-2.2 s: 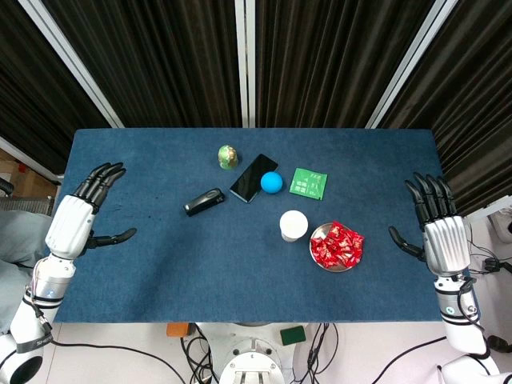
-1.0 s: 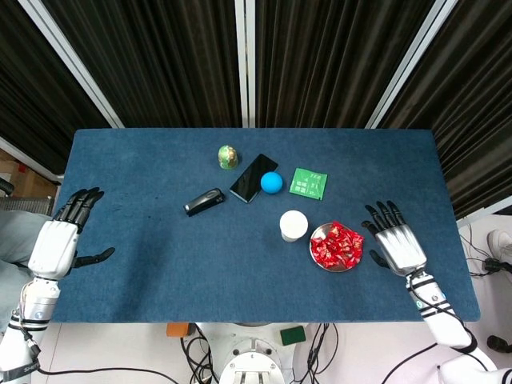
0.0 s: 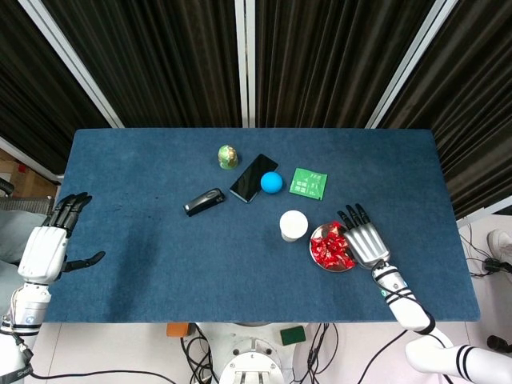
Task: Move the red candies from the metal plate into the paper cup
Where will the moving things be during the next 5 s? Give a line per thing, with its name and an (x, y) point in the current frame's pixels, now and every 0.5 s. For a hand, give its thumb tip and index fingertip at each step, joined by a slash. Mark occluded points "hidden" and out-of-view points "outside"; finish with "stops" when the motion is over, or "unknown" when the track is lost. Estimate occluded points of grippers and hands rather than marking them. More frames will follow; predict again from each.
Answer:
red wrapped candy: (342, 240) (341, 239) (331, 228) (300, 223) (290, 228) stops
red wrapped candy: (350, 258) (350, 258) (350, 258) hidden hidden (350, 258) (350, 258) (350, 258) (348, 258) (343, 244) (317, 233)
right robot hand: (346, 250)/(338, 230) (345, 248)/(338, 230) (333, 232)/(328, 216) (306, 226)/(298, 210) (315, 231)/(302, 207) (359, 254)/(349, 232) (365, 266)/(355, 246) (356, 265)/(348, 249) (354, 264)/(346, 248) (347, 249)/(339, 233) (322, 235)/(312, 219)

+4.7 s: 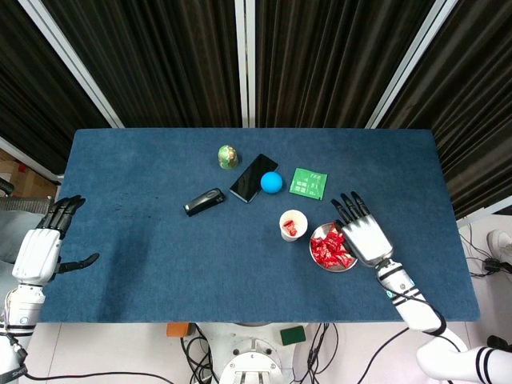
red wrapped candy: (340, 238) (301, 230) (290, 229) stops
right robot hand: (343, 242)/(335, 225) (308, 231)/(297, 215) (308, 228)/(293, 208) (361, 244)/(350, 223) (368, 251)/(358, 228) (364, 253)/(356, 231) (362, 254)/(354, 233) (363, 256)/(354, 236) (361, 257)/(352, 238) (359, 256)/(351, 238) (357, 255)/(349, 238)

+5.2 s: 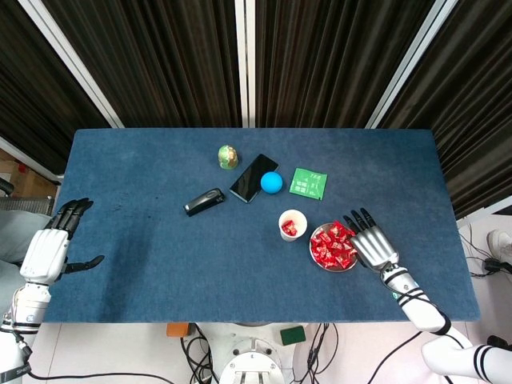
red wrapped candy: (350, 249) (336, 237) (307, 227) (293, 228) stops
right robot hand: (356, 254)/(348, 238) (342, 240)/(335, 223) (313, 227)/(303, 210) (304, 227)/(291, 208) (325, 233)/(312, 213) (342, 254)/(330, 235) (341, 262)/(328, 244) (337, 262)/(325, 245) (333, 261)/(322, 246) (333, 260)/(322, 246) (335, 255)/(323, 239)

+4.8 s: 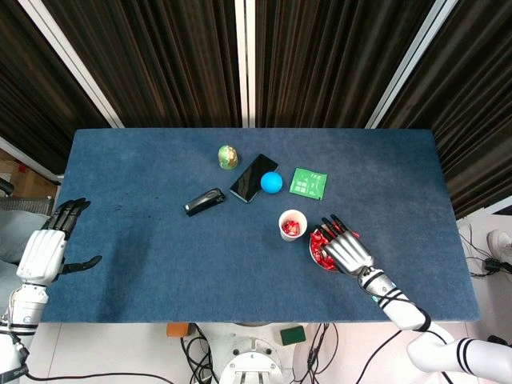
red wrapped candy: (326, 254) (330, 243) (296, 226) (291, 227) stops
right robot hand: (334, 259)/(322, 246) (336, 248)/(325, 230) (302, 229)/(291, 212) (297, 226)/(282, 209) (331, 231)/(321, 212) (342, 246)/(330, 227) (333, 244)/(323, 226) (329, 245)/(318, 227) (329, 245)/(318, 229) (330, 245)/(321, 230) (330, 238)/(322, 220)

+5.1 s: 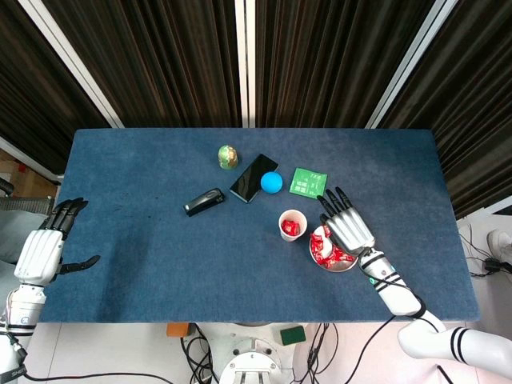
red wrapped candy: (326, 231) (290, 223) stops
red wrapped candy: (340, 248) hidden hidden (340, 248) (340, 248) (340, 248) (338, 247) (336, 246) (335, 246) (333, 236) (297, 224)
right robot hand: (330, 237)/(322, 218) (296, 228)/(285, 210) (296, 229)/(282, 210) (343, 242)/(332, 220) (356, 257)/(346, 236) (350, 258)/(338, 238) (346, 255)/(334, 236) (343, 254)/(331, 235) (341, 252)/(331, 235) (338, 242)/(330, 223) (302, 228)/(292, 210)

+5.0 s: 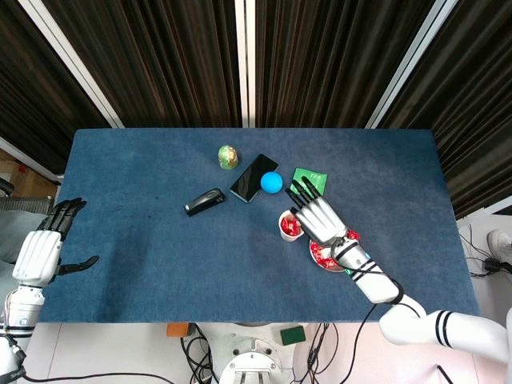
red wrapped candy: hidden hidden (346, 257) (346, 257) (342, 257) (338, 257) (337, 256) (325, 244) (299, 225) (290, 222) (291, 222)
right robot hand: (302, 228)/(292, 210) (298, 228)/(282, 207) (331, 240)/(318, 219) (352, 258)/(340, 237) (347, 261)/(335, 245) (344, 261)/(331, 244) (342, 260)/(330, 243) (331, 248)/(320, 232) (305, 229)/(294, 210) (296, 227)/(282, 206) (319, 233)/(306, 212)

